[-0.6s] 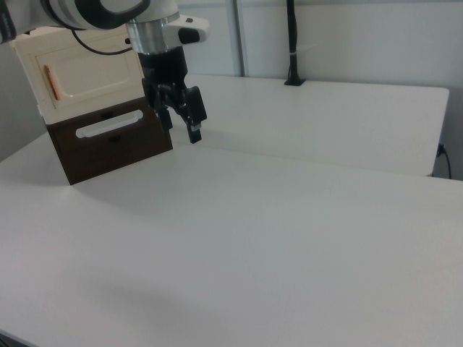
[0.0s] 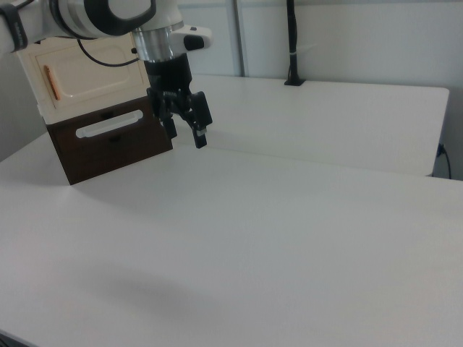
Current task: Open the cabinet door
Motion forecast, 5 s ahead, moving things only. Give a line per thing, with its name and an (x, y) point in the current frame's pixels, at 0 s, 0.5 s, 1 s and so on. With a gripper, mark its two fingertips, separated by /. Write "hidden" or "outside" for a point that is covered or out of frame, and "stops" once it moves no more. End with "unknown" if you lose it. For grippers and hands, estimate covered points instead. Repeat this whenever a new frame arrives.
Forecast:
gripper: (201, 146)/(174, 139) (202, 146)/(174, 138) (208, 159)/(180, 151) (192, 153)/(158, 150) (151, 115)/(115, 116) (114, 99)/(81, 103) (87, 86)/(56, 92) (60, 74)/(41, 79) (58, 77)/(40, 82) (56, 75)/(46, 78) (53, 76)/(48, 78)

